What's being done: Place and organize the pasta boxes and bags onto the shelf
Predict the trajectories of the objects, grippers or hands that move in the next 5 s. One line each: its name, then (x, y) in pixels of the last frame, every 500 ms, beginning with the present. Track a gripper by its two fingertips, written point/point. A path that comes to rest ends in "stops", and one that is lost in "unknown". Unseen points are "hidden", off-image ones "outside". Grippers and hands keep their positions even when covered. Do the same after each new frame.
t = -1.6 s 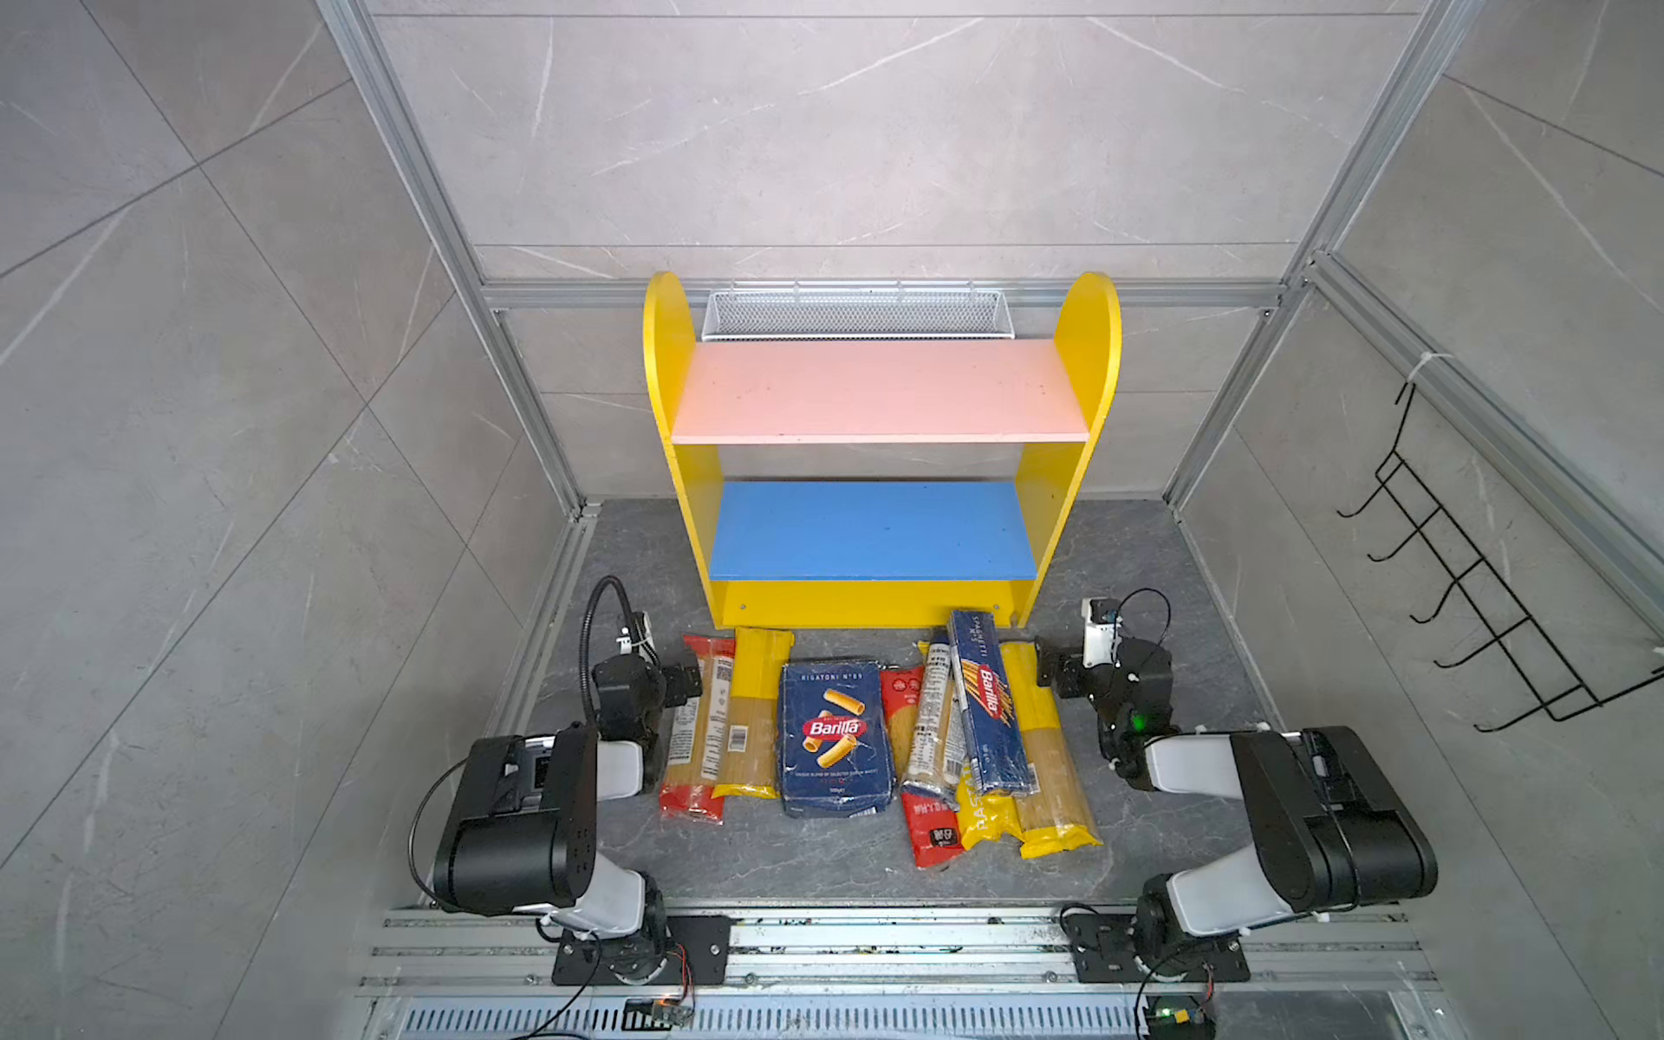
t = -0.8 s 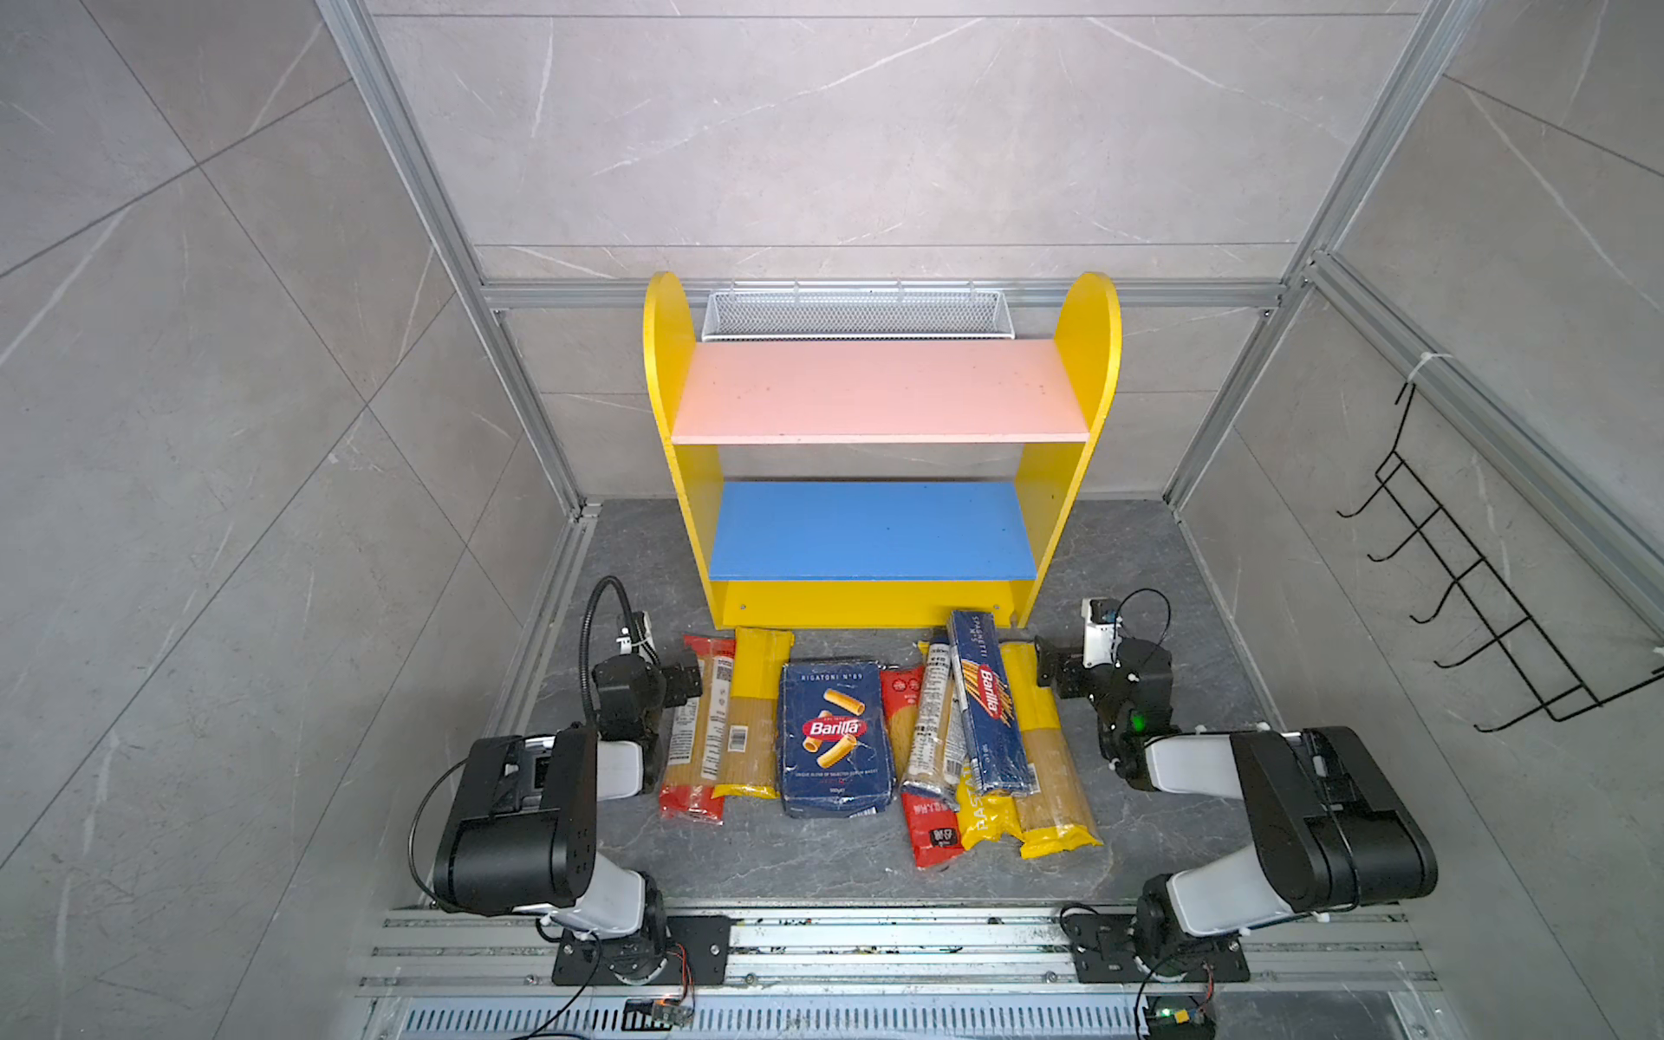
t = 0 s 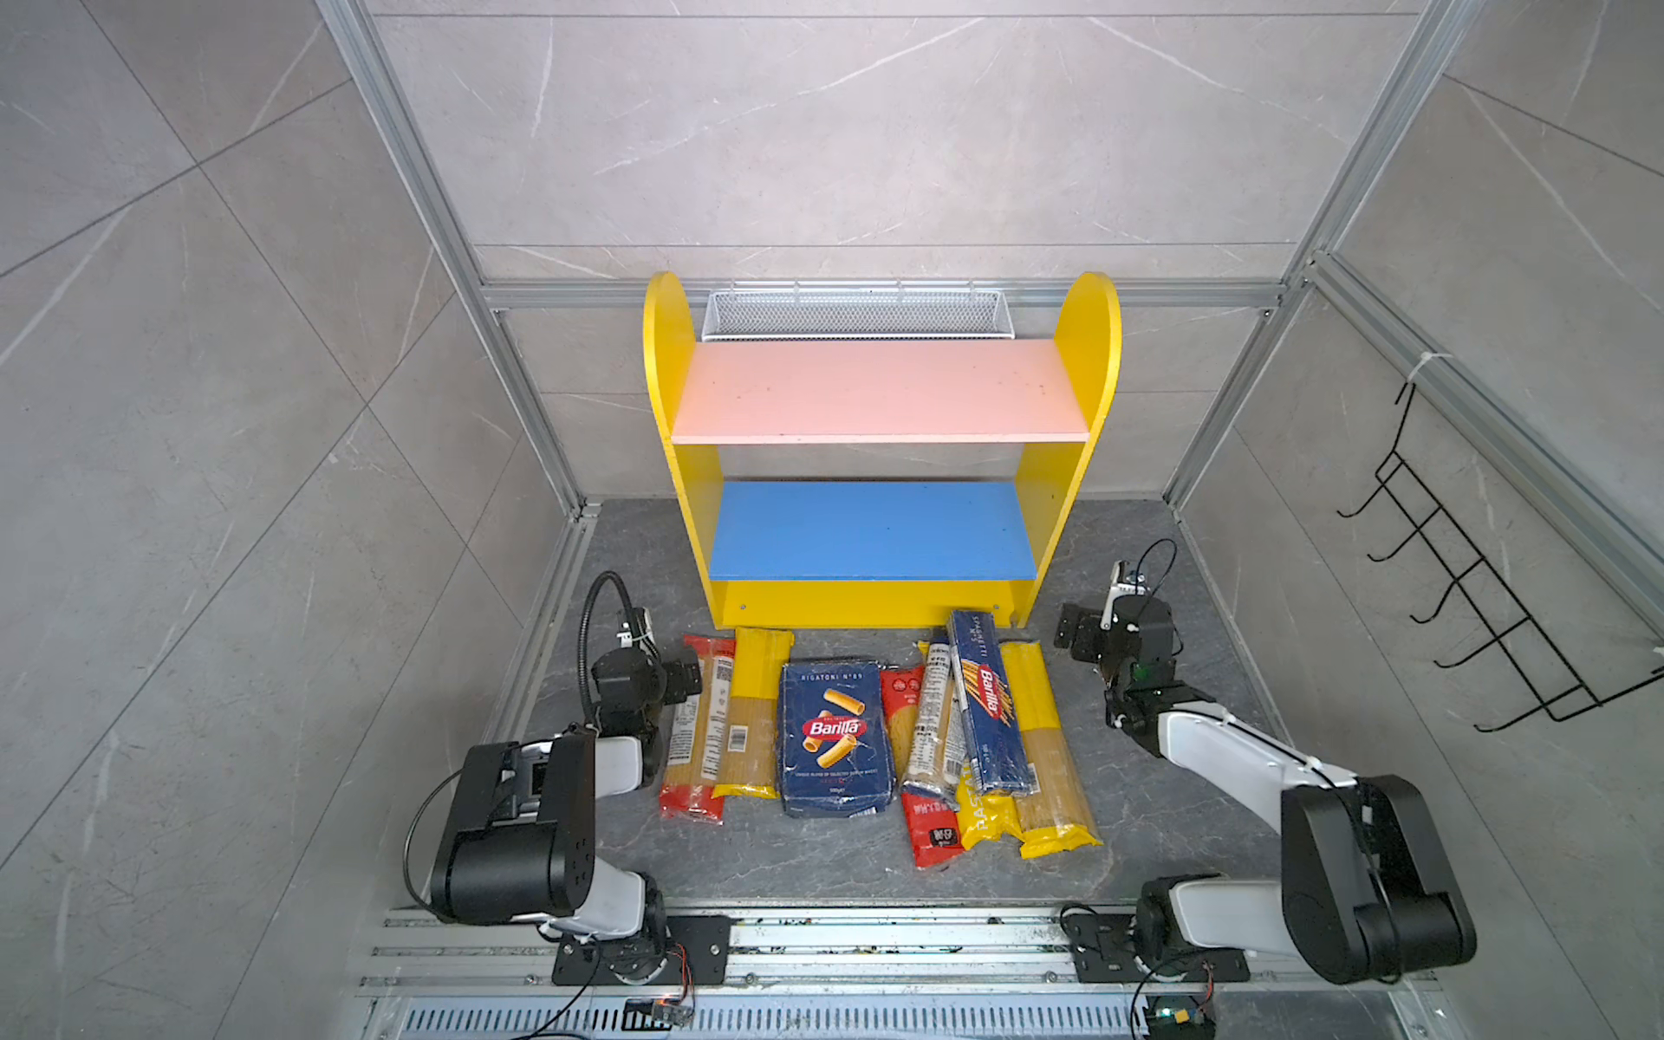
narrow blue Barilla spaghetti box: (988, 699) (988, 699) (988, 699) (988, 699) (985, 697) (985, 701) (979, 707) (949, 686) (896, 632) (843, 578) (788, 538)
robot's left gripper: (627, 657)/(690, 648) (685, 599)/(754, 604) (707, 632)/(778, 630) (735, 662)/(805, 663) (739, 655)/(809, 657) (728, 657)/(800, 660) (711, 663)/(785, 666) (704, 669)/(778, 672) (694, 672)/(769, 675) (681, 675)/(758, 676) (666, 681)/(745, 682)
robot's right gripper: (1068, 606)/(1134, 617) (1059, 628)/(1125, 643) (987, 711)/(1049, 712) (965, 749)/(1024, 749) (959, 747)/(998, 748) (968, 752)/(998, 754) (965, 760)/(992, 762) (948, 754)/(973, 757) (912, 703)/(934, 706) (839, 630)/(860, 633) (767, 568)/(787, 573)

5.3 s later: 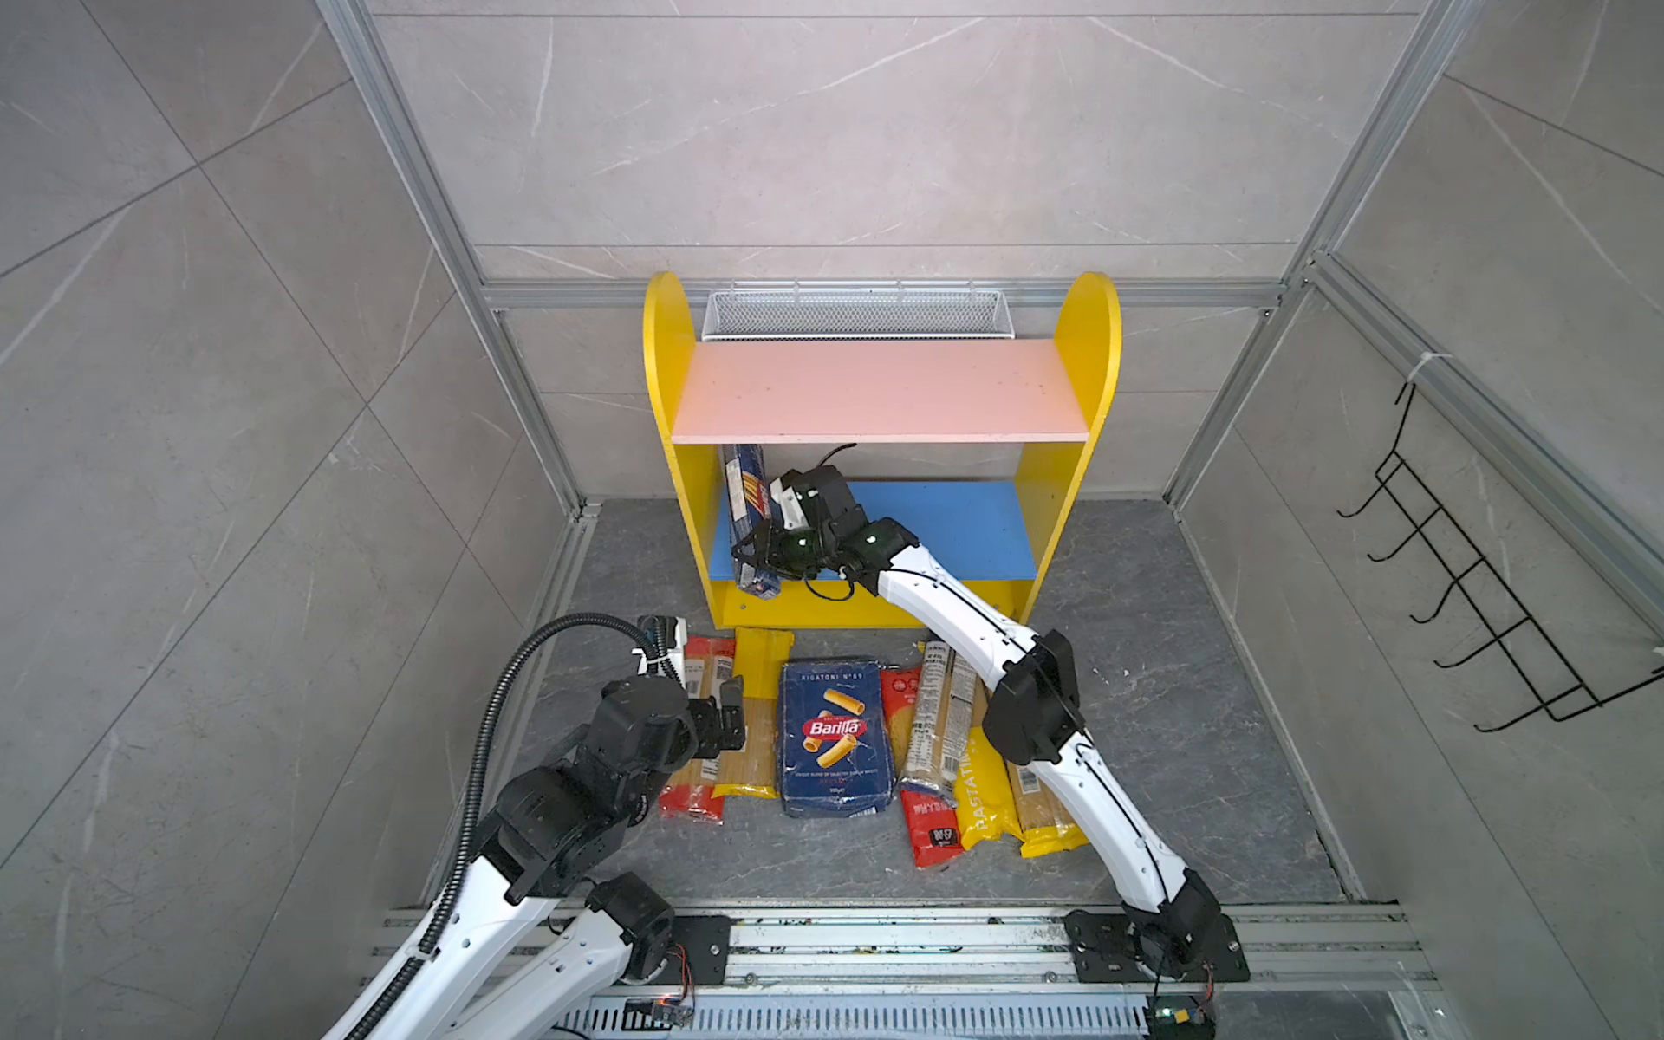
robot's left gripper: (661, 681)/(740, 682) (657, 684)/(737, 685) (649, 688)/(729, 690) (649, 689)/(730, 689) (677, 711)/(750, 704) (717, 727)/(784, 717) (761, 720)/(828, 720) (762, 711)/(830, 713) (748, 706)/(817, 708) (727, 709)/(799, 711) (709, 707)/(783, 709)
robot's right gripper: (733, 550)/(752, 556) (718, 550)/(748, 561) (699, 553)/(746, 563) (730, 591)/(780, 598) (816, 677)/(869, 678) (904, 733)/(965, 733) (910, 749)/(972, 747) (901, 744)/(959, 742) (910, 738)/(942, 738) stops

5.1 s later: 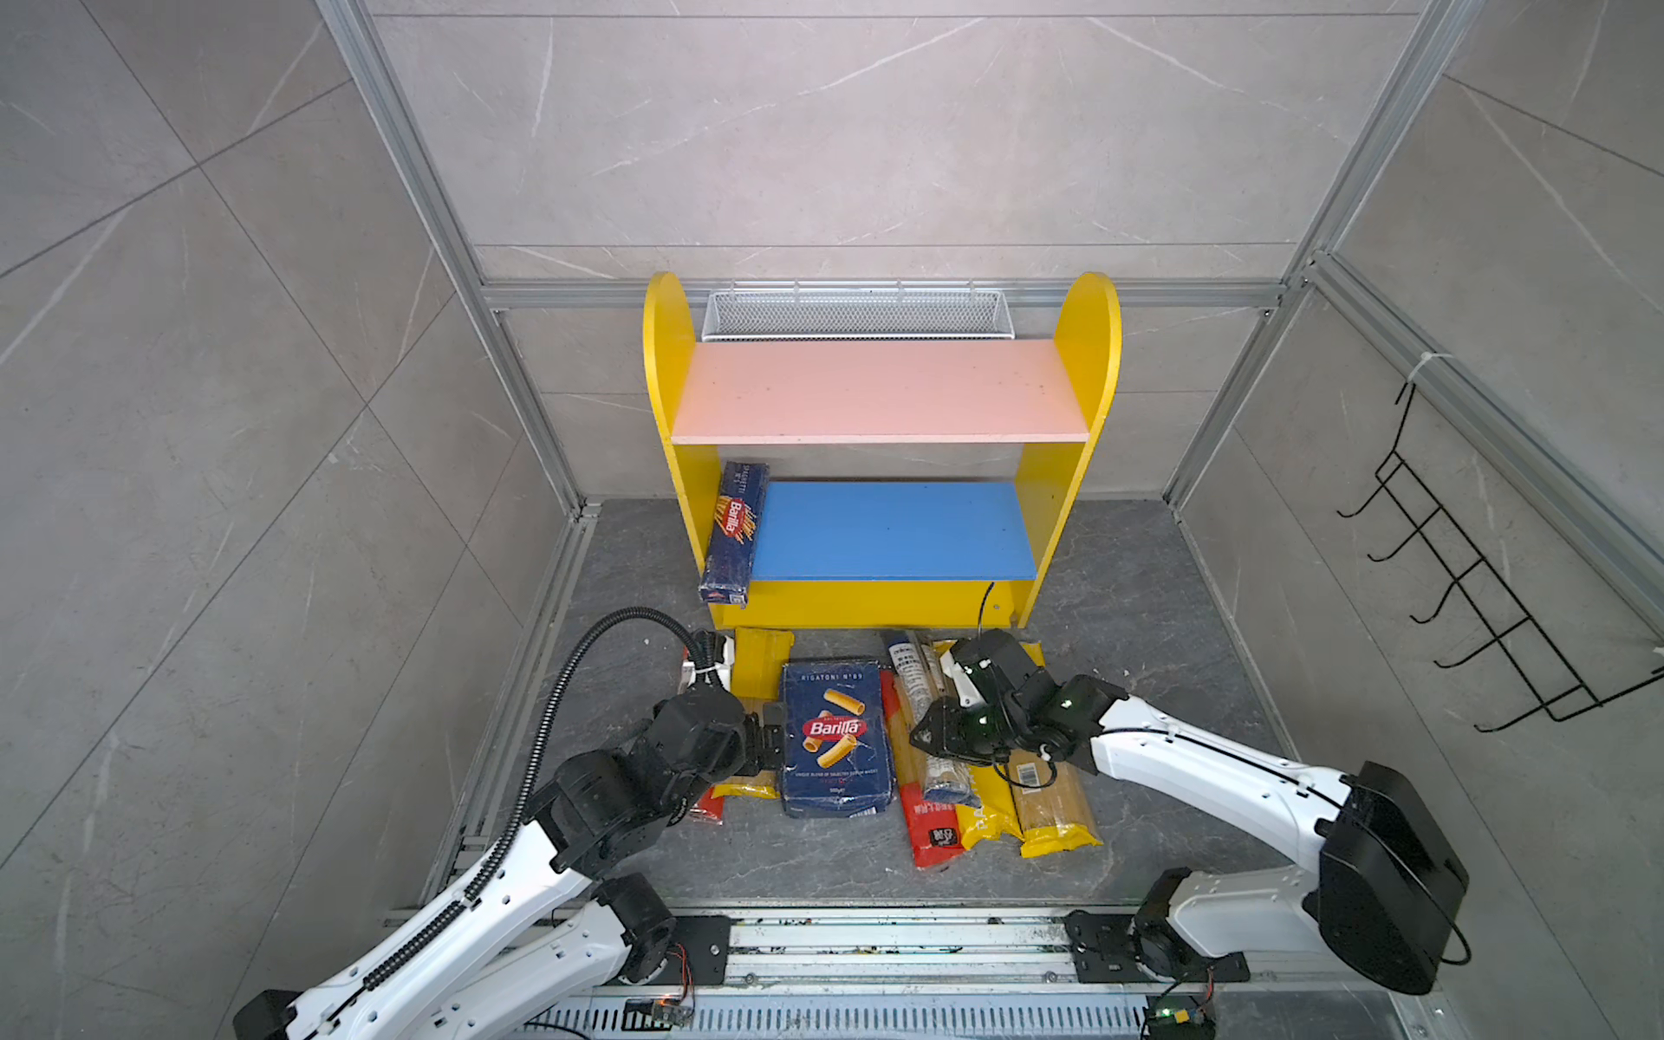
clear spaghetti bag with blue ends: (928, 715) (926, 697) (889, 614) (855, 546) (806, 517) (786, 520) stops
robot's left gripper: (709, 707)/(783, 710) (707, 707)/(781, 708) (703, 706)/(778, 705) (698, 698)/(772, 693) (691, 693)/(763, 685) (682, 697)/(755, 688) (680, 697)/(753, 688) (676, 697)/(749, 687) (675, 701)/(747, 692) (751, 709)/(814, 705) (857, 720)/(925, 739)
robot's right gripper: (911, 739)/(934, 744) (911, 721)/(931, 725) (875, 639)/(895, 643) (841, 567)/(860, 572) (789, 533)/(807, 539) (762, 533)/(790, 543) (774, 531)/(798, 539) (768, 531)/(809, 542) (791, 574)/(839, 579) (901, 656)/(960, 658) (995, 710)/(1067, 720)

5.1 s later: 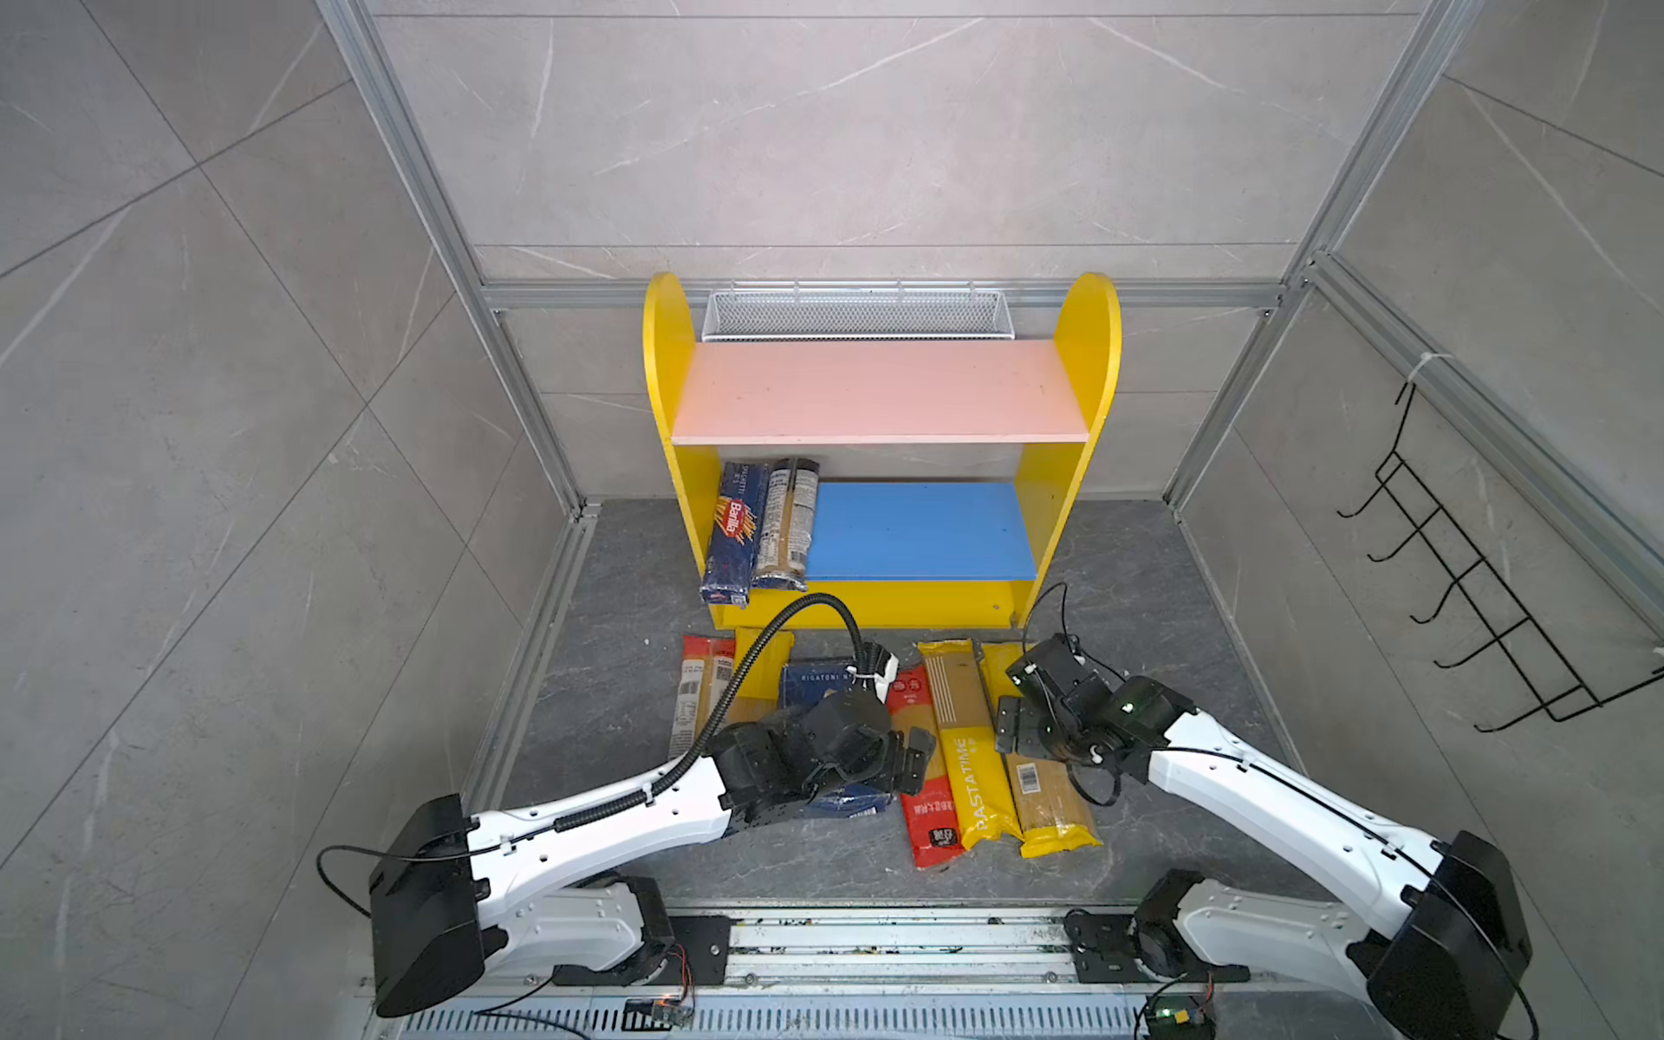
yellow spaghetti bag with barcode: (1035, 746) (1035, 746) (1036, 744) (1035, 741) (1027, 741) (1027, 741) (1021, 738) (1000, 736) (967, 709) (924, 626) (870, 557)
robot's left gripper: (864, 721)/(932, 742) (854, 714)/(924, 734) (831, 713)/(902, 730) (819, 712)/(891, 729) (796, 709)/(869, 723) (781, 712)/(854, 727) (777, 712)/(850, 726) (731, 715)/(807, 725) (692, 724)/(769, 727) (703, 710)/(773, 701) (705, 697)/(776, 695)
robot's right gripper: (1004, 725)/(1077, 736) (1016, 768)/(1088, 781) (1005, 769)/(1072, 778) (1017, 767)/(1055, 772) (1007, 750)/(1043, 756) (996, 761)/(1048, 768) (1009, 761)/(1036, 765) (985, 757)/(1005, 762) (956, 728)/(972, 733) (905, 651)/(920, 655) (852, 565)/(865, 571)

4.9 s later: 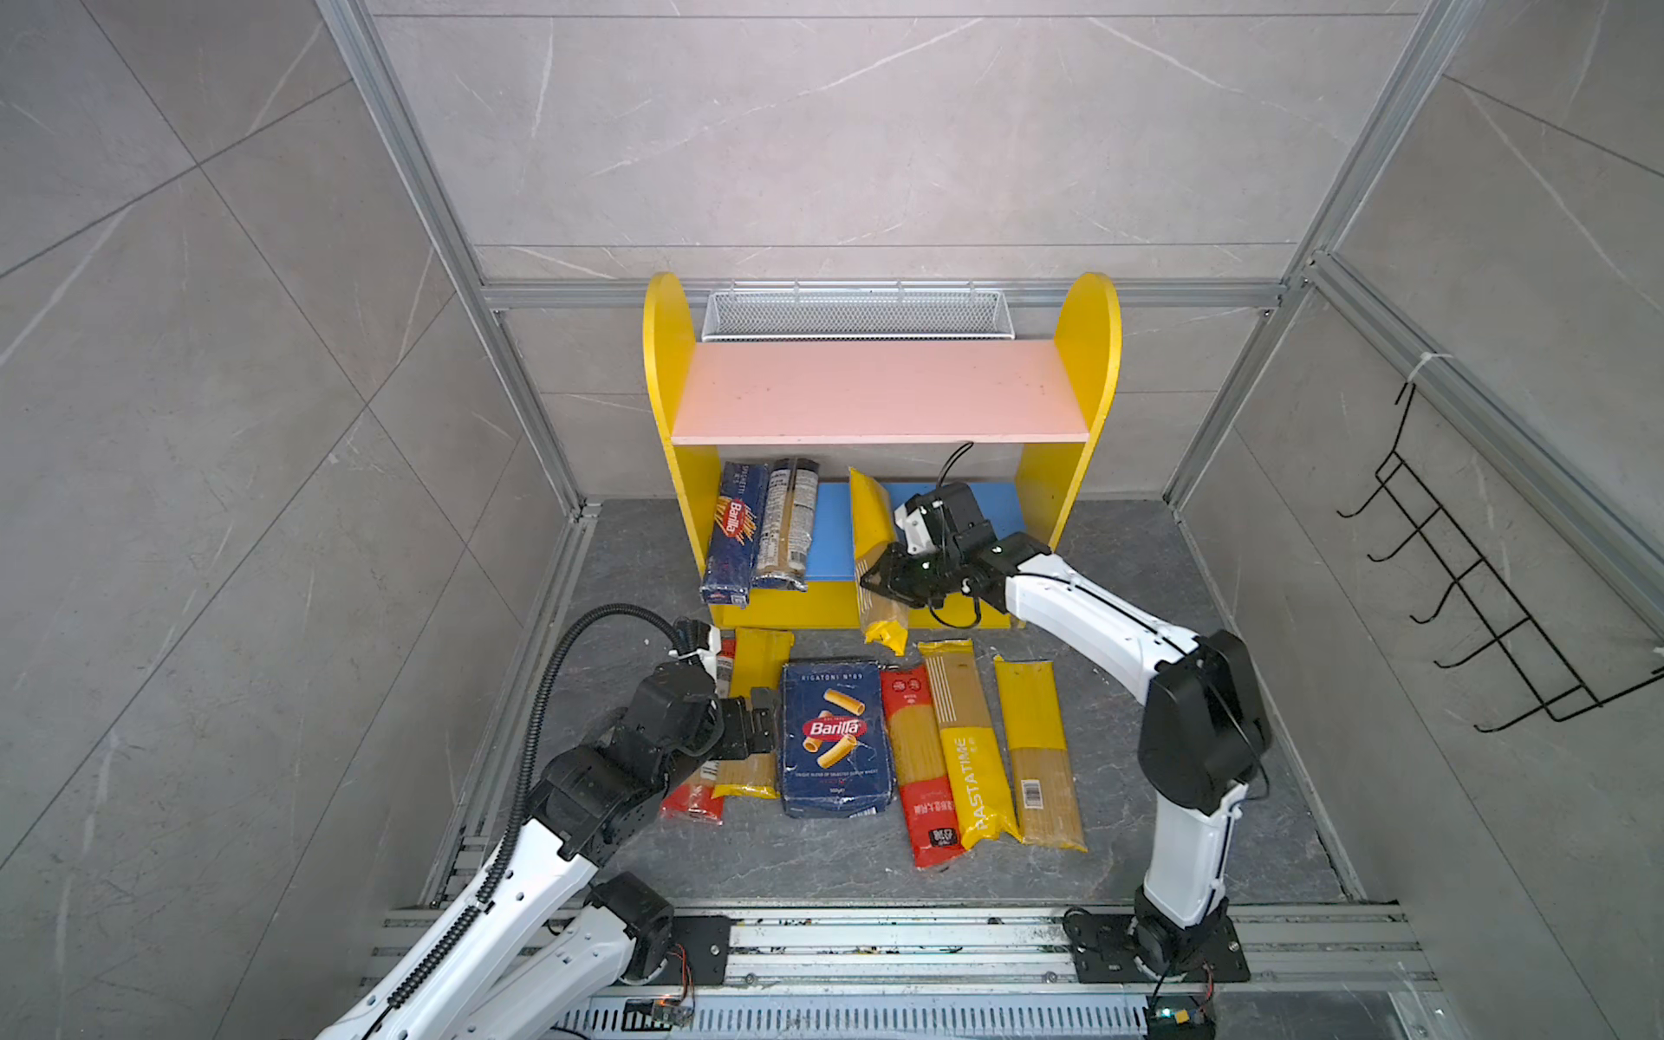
yellow spaghetti bag with barcode: (876, 562) (847, 537) (829, 523) stops
yellow Pastatime spaghetti bag: (967, 744) (967, 744) (967, 744) (967, 744) (967, 744) (967, 744) (967, 744) (966, 739) (952, 721) (937, 713) (947, 736)
robot's left gripper: (706, 701)/(777, 698) (698, 691)/(769, 686) (698, 691)/(768, 686) (695, 693)/(765, 686) (732, 711)/(797, 706) (836, 746)/(903, 770) (838, 736)/(906, 758) (811, 731)/(881, 751) (779, 733)/(849, 751) (759, 733)/(830, 750) (755, 729)/(828, 745)
robot's right gripper: (862, 581)/(875, 586) (818, 524)/(834, 532) (817, 531)/(849, 546) (853, 559)/(888, 573) (918, 664)/(962, 676) (962, 738)/(1012, 749) (958, 769)/(1011, 778) (945, 769)/(998, 776) (932, 753)/(968, 757) (919, 744)/(940, 748) (936, 769)/(952, 774)

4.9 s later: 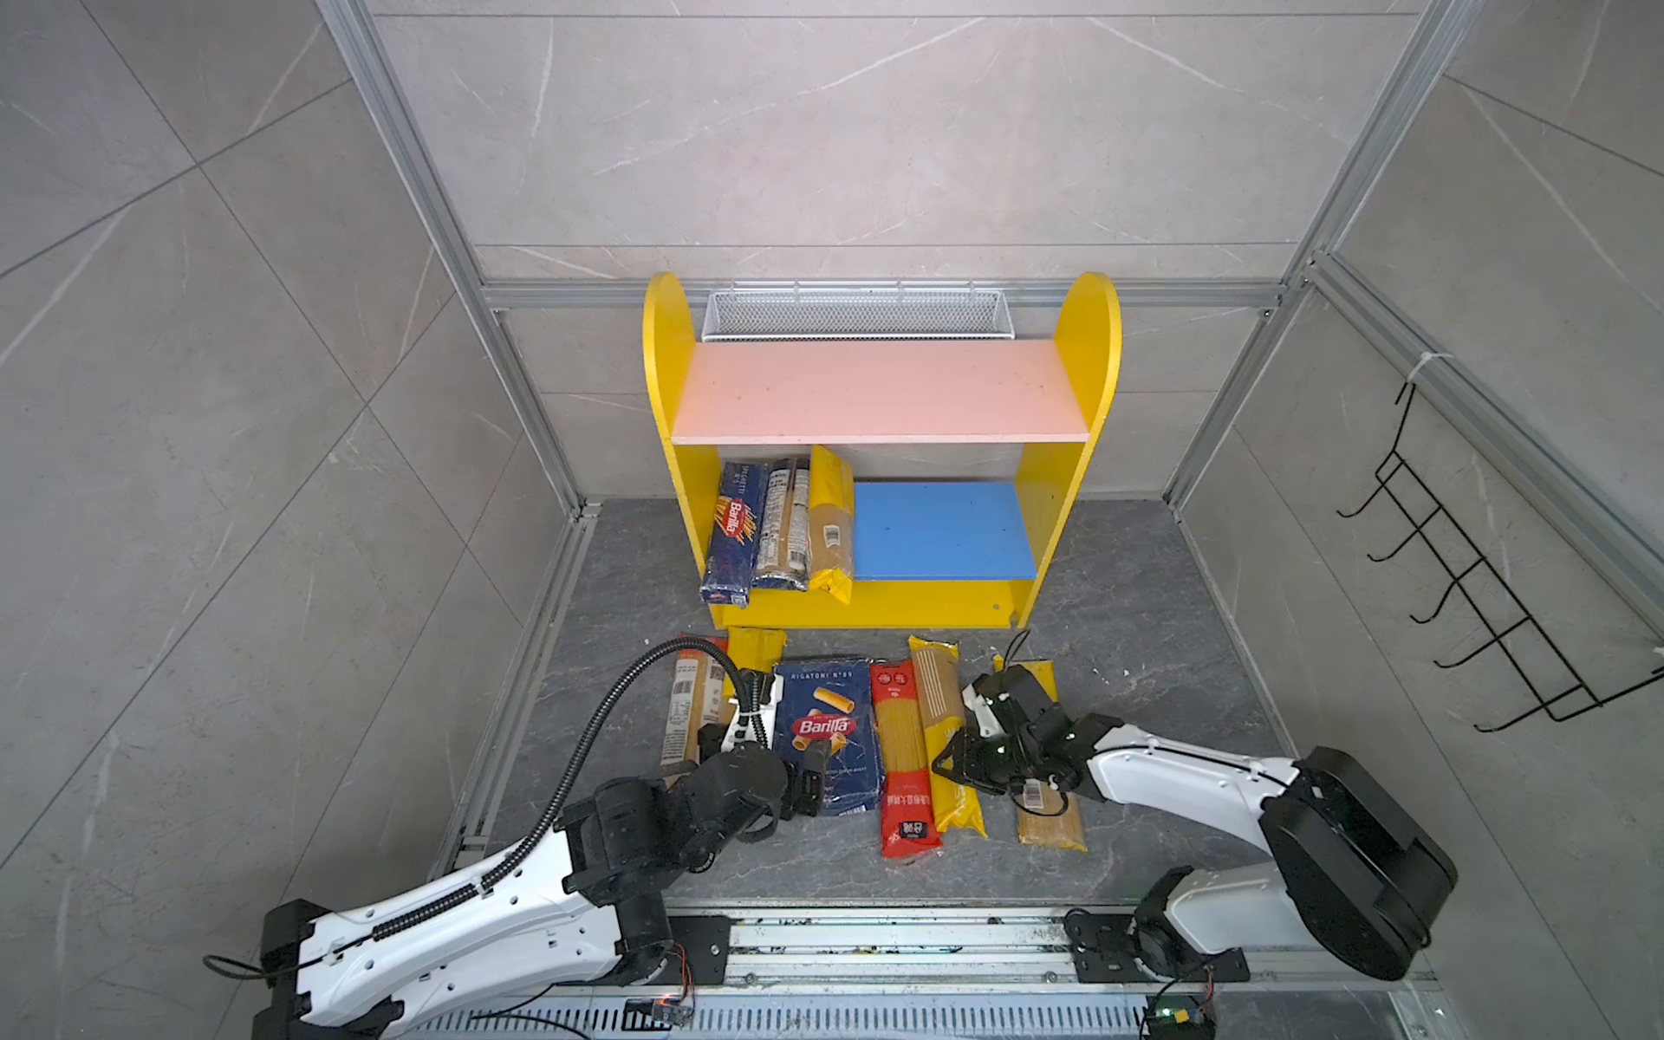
yellow Pastatime spaghetti bag: (946, 736) (954, 738) (953, 716) (934, 651) (912, 565) (896, 527) (881, 527) stops
robot's left gripper: (754, 729)/(827, 746) (764, 721)/(838, 738) (759, 710)/(836, 724) (734, 697)/(809, 702) (717, 685)/(790, 685) (706, 677)/(778, 674) (705, 679)/(776, 675) (691, 690)/(762, 683) (691, 703)/(760, 692) (755, 726)/(820, 725) (794, 724)/(861, 733)
robot's right gripper: (933, 767)/(950, 773) (946, 771)/(958, 777) (945, 752)/(955, 758) (929, 697)/(938, 702) (898, 585)/(908, 592) (888, 545)/(899, 554) (879, 532)/(901, 551) (907, 555)/(933, 572) (960, 670)/(1001, 686) (1000, 716)/(1059, 739) (1016, 741)/(1079, 767)

